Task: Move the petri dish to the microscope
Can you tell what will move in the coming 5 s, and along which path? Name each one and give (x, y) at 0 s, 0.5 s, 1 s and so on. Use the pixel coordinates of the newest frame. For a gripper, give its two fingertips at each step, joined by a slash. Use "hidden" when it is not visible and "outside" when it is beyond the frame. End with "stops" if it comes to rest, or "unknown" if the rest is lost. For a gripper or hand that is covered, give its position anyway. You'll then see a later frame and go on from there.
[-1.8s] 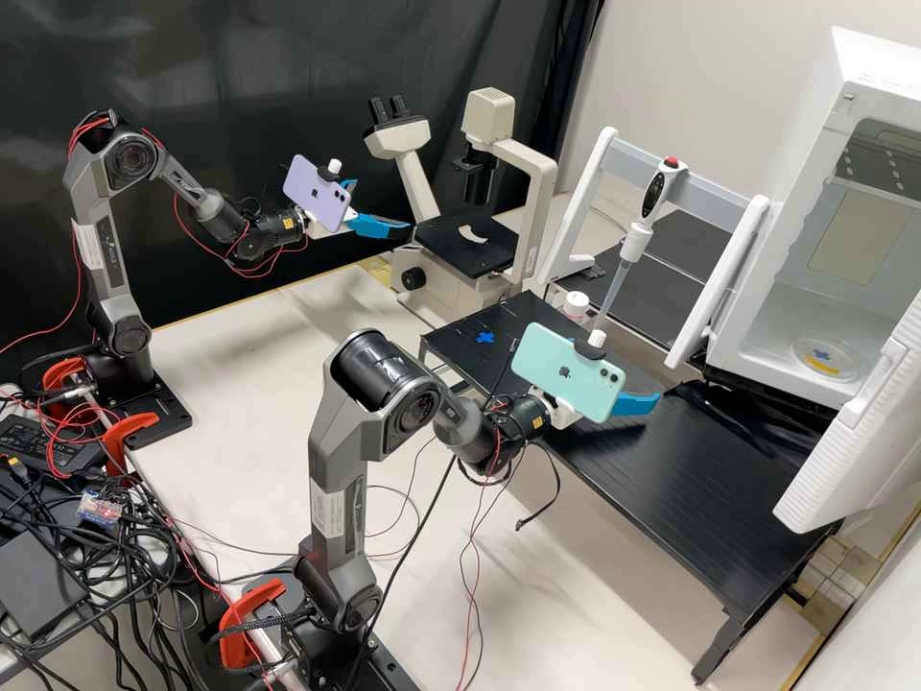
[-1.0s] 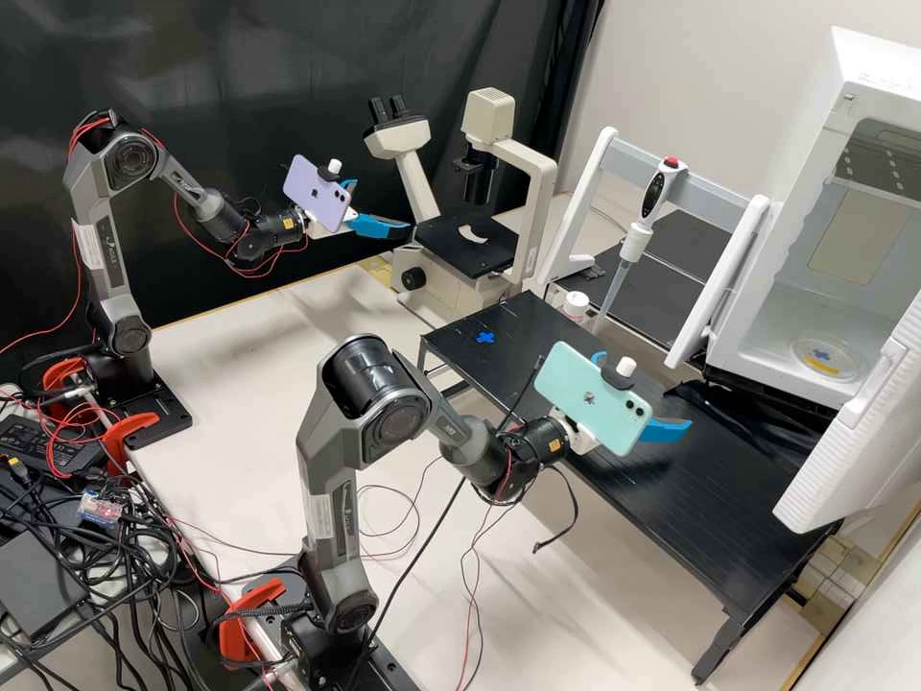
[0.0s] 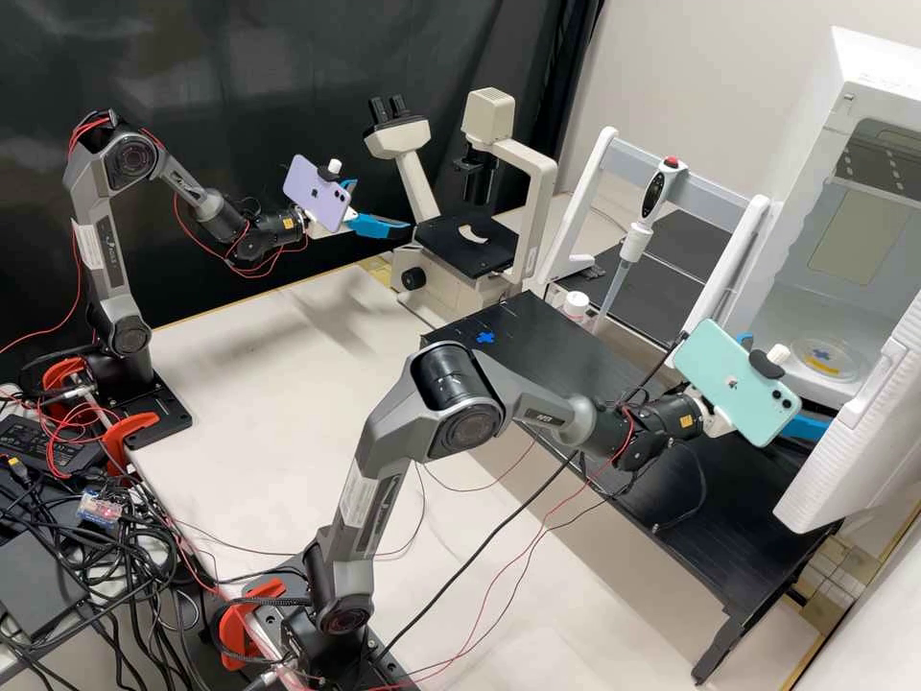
robot's right gripper: (832, 427)/(756, 344) (864, 394)/(788, 318) (868, 395)/(791, 328) (870, 394)/(790, 332) (868, 384)/(788, 321) (854, 386)/(773, 324) (845, 379)/(794, 342) (848, 382)/(796, 344) (851, 388)/(800, 350) (861, 393)/(807, 356) (859, 401)/(804, 361)

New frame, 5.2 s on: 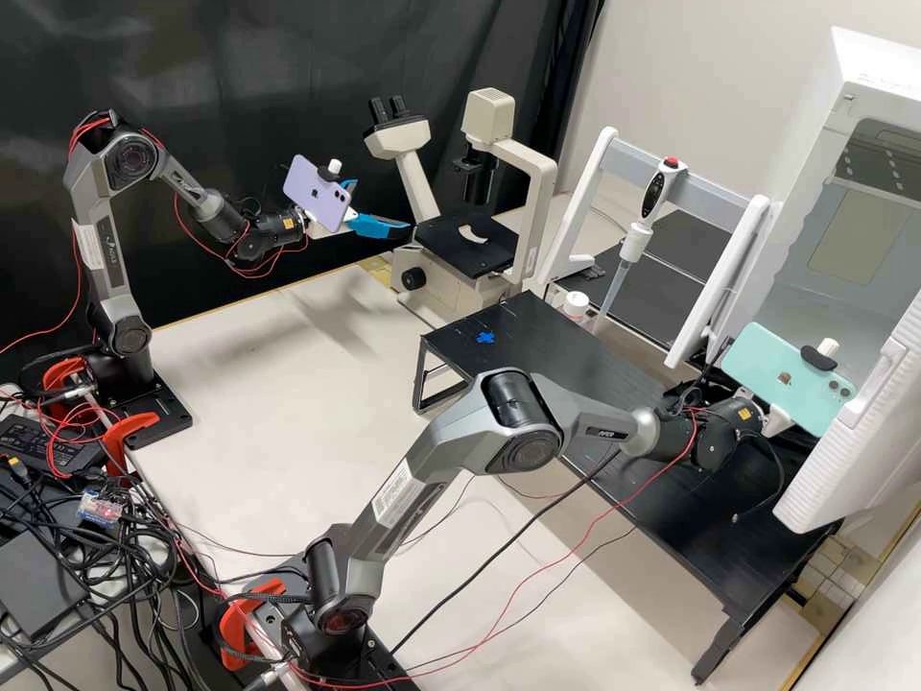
clear petri dish with yellow label: hidden (800, 371) (656, 299) (515, 242) (466, 223) hidden hidden hidden hidden hidden hidden
robot's right gripper: (857, 403)/(802, 361) (826, 404)/(771, 356) (681, 321)/(620, 291) (543, 255)/(482, 248) (490, 230)/(433, 232) (487, 251)/(435, 250) (493, 248)/(442, 243) (483, 233)/(434, 229) (500, 237)/(451, 231) (518, 242)/(439, 231) (518, 253)/(439, 242)

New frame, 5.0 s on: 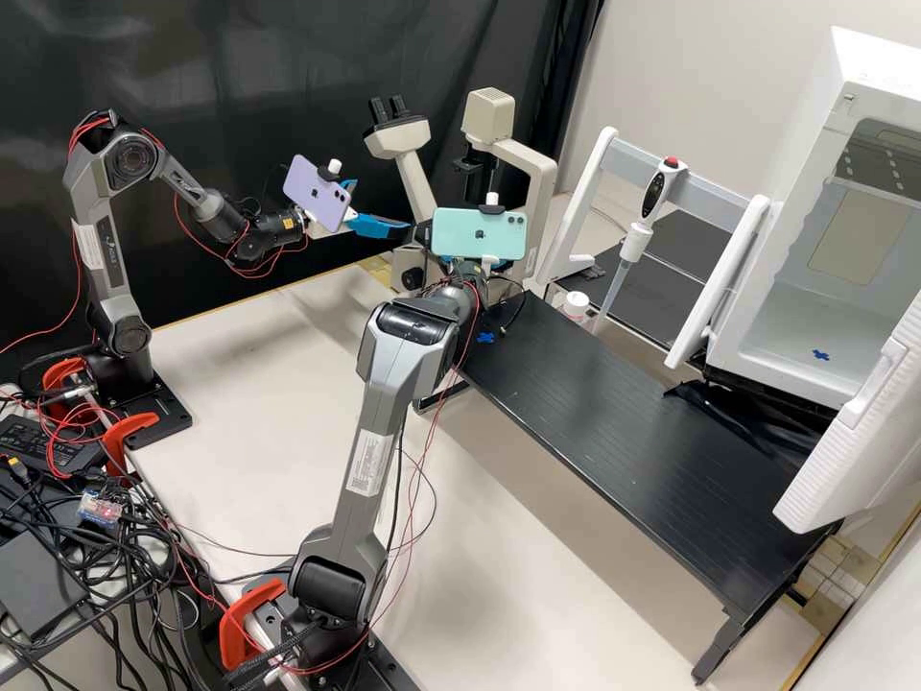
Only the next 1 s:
robot's right gripper: (518, 253)/(439, 242) (496, 211)/(402, 219) (578, 301)/(482, 275)

